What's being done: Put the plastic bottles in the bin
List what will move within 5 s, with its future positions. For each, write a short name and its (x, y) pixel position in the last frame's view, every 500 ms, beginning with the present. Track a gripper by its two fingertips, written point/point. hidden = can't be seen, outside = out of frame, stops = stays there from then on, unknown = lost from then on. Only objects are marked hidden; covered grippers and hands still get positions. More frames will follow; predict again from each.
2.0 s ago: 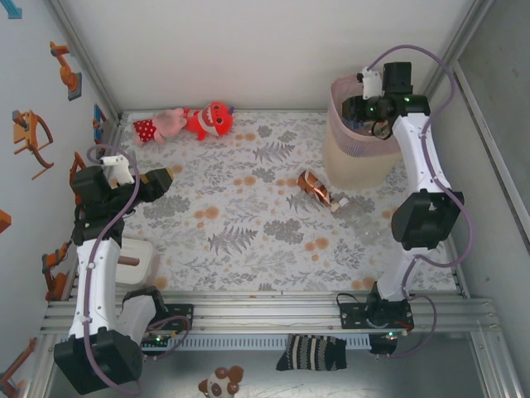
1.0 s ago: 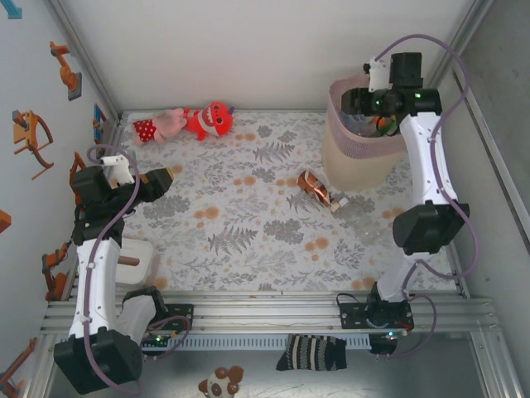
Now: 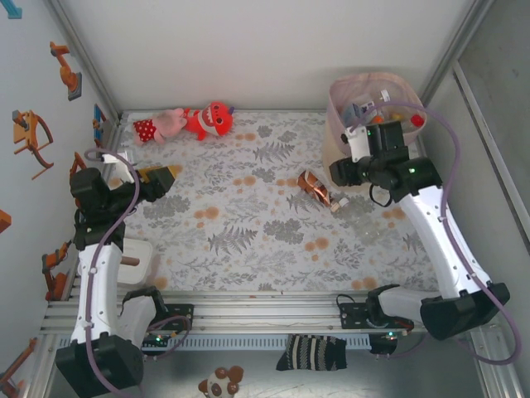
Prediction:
copper-brown bottle: (317, 190) (317, 190) (317, 190) (317, 190) (317, 190) (317, 190) (317, 190) (316, 190) (315, 188) (316, 144) (372, 99)
robot's right gripper: (334, 170)/(351, 164) (327, 193)/(343, 185) (325, 201)/(338, 190) (325, 208)/(336, 197) (332, 206)/(343, 195) (317, 199)/(330, 188) (305, 189)/(317, 179) (303, 192)/(316, 181) (302, 190)/(313, 182) (302, 140)/(317, 132) (363, 84)/(382, 83)

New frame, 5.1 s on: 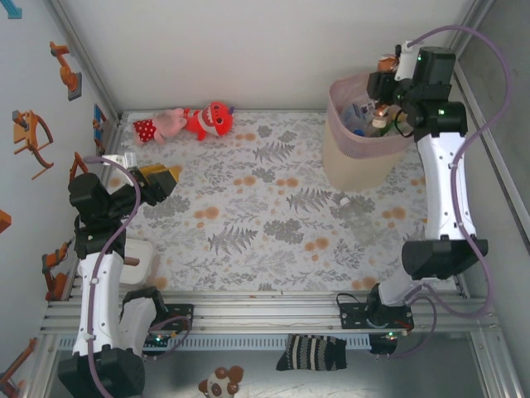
copper-brown bottle: (383, 90) (386, 108) (388, 120) (388, 126) (382, 129) stops
clear bottle with blue cap: (354, 119) (354, 119) (354, 119) (355, 117) (357, 111) (358, 107) stops
robot's right gripper: (373, 79)/(391, 80) (377, 96)/(392, 103) (388, 87)/(408, 101) (390, 99)/(397, 103) (378, 121)/(381, 122) (369, 113)/(372, 114) (350, 109)/(352, 110) (356, 118)/(358, 119) (367, 114)/(370, 115) (354, 174)/(363, 174) (345, 212)/(361, 202)

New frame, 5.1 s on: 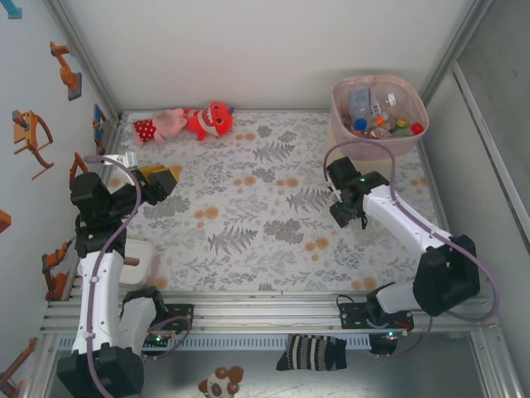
clear bottle with white cap: (359, 221) (359, 221) (355, 223) (336, 193) (354, 123) (386, 102) (409, 90) (403, 106) stops
robot's right gripper: (344, 217)/(364, 204) (341, 224)/(361, 210) (341, 226)/(356, 217) (325, 190)/(342, 183) (341, 119)/(361, 114) (391, 80)/(411, 79) (397, 81)/(415, 78) (389, 95)/(414, 90) (393, 73)/(415, 71) (380, 81)/(397, 80) (386, 77)/(405, 76)

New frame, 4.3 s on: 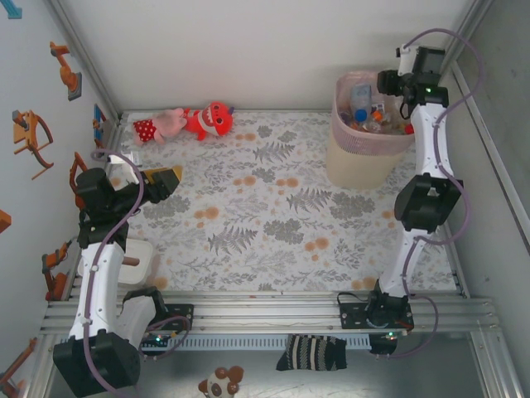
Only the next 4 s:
robot's left gripper: (167, 170)/(180, 172) (167, 170)/(180, 172) (167, 170)/(180, 172) (167, 170)/(180, 172) (165, 171)/(179, 172) (161, 177)/(182, 174) (159, 192)/(186, 189) (153, 196)/(181, 196) (155, 188)/(182, 189)
robot's right gripper: (383, 77)/(403, 76) (378, 80)/(396, 79) (393, 84)/(412, 84) (388, 94)/(413, 94) (399, 102)/(415, 103) (379, 151)/(409, 152) (361, 199)/(391, 202) (363, 195)/(392, 200) (361, 188)/(389, 193)

